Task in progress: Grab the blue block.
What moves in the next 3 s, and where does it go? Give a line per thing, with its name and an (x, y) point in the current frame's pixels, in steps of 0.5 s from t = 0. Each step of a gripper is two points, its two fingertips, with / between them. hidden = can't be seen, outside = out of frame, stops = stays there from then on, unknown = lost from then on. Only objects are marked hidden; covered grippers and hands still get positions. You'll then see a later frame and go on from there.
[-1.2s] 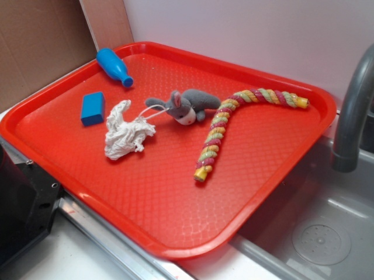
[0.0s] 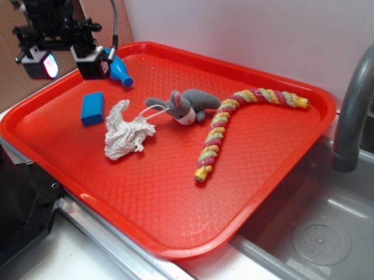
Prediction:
blue block: (93, 108) (91, 109) (88, 110) (83, 101) (70, 64) (61, 4) hidden
robot's right gripper: (52, 75)/(95, 76) (60, 92)/(102, 87) (70, 110)/(110, 108) (85, 111)/(115, 111) (67, 65)/(95, 66) outside outside

